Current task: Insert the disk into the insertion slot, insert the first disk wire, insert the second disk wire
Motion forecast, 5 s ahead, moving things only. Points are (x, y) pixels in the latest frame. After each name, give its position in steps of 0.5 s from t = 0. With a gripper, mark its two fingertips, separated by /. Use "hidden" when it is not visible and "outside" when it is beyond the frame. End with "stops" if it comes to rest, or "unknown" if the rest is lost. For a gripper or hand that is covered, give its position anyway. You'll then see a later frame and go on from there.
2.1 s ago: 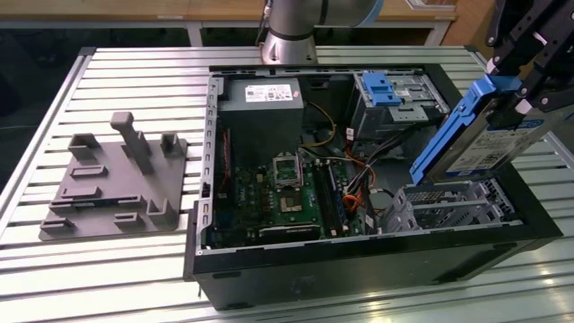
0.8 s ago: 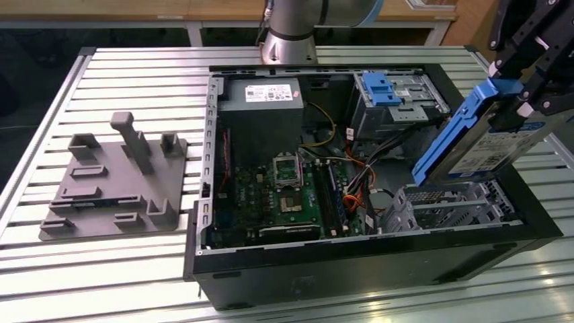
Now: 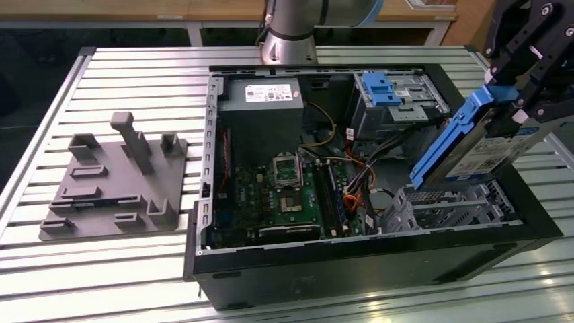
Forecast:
hard disk in blue caddy: (489, 139) (488, 141) (487, 142) (486, 144) (484, 146) (483, 148) (481, 151) (479, 153) (478, 155) (476, 157) (474, 159)
gripper: (480, 108)/(495, 128) (478, 110)/(493, 131) (477, 112)/(491, 133) (477, 114)/(491, 134) (477, 116)/(491, 136) (475, 119)/(489, 140) (474, 122)/(487, 142) (473, 124)/(486, 144) (471, 126)/(484, 147) (470, 129)/(483, 149) (468, 132)/(481, 152)

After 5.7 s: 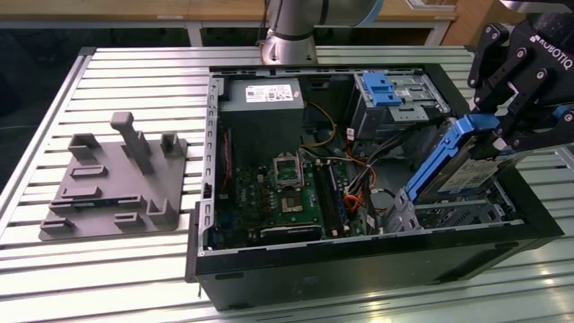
hard disk in blue caddy: (474, 161) (474, 159) (474, 160) (472, 163) (470, 167) (460, 178) (448, 190) (436, 202) (426, 212) stops
gripper: (466, 134)/(479, 154) (467, 131)/(479, 151) (466, 131)/(478, 152) (465, 136)/(476, 156) (463, 141)/(474, 161) (462, 147)/(473, 167) (459, 153)/(470, 172) (455, 150)/(471, 181) stops

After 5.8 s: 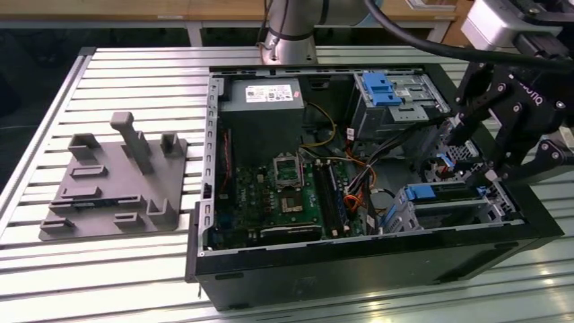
gripper: (453, 146)/(473, 183) (451, 148)/(473, 183) (449, 146)/(471, 179) (449, 149)/(465, 171) (459, 154)/(473, 172) (470, 157)/(485, 174) (466, 153)/(480, 170) (468, 153)/(482, 169) (466, 155)/(478, 171) stops

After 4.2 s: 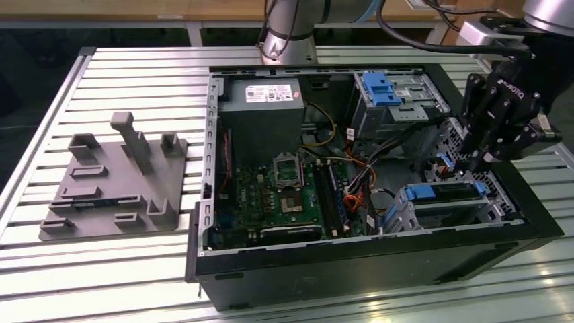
gripper: (465, 156)/(477, 172) (464, 156)/(476, 172) (462, 153)/(474, 168) (460, 154)/(471, 169) (460, 155)/(471, 170) (461, 157)/(469, 168) (461, 157)/(469, 169) (461, 158)/(469, 169) (460, 159)/(468, 170) (462, 163)/(465, 167) (462, 163)/(465, 167)

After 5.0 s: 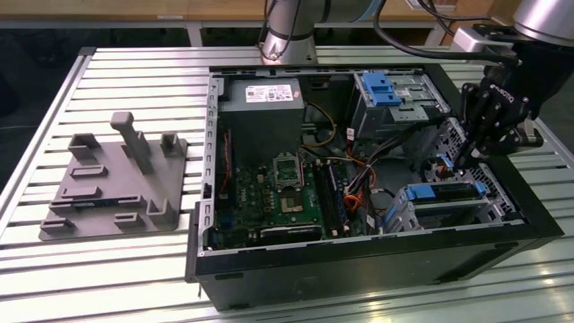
gripper: (462, 163)/(465, 167) (463, 165)/(465, 168) (460, 167)/(462, 170) (458, 166)/(461, 170) (459, 167)/(461, 171) (459, 168)/(462, 172) (459, 170)/(461, 173) (461, 174)/(463, 178) stops

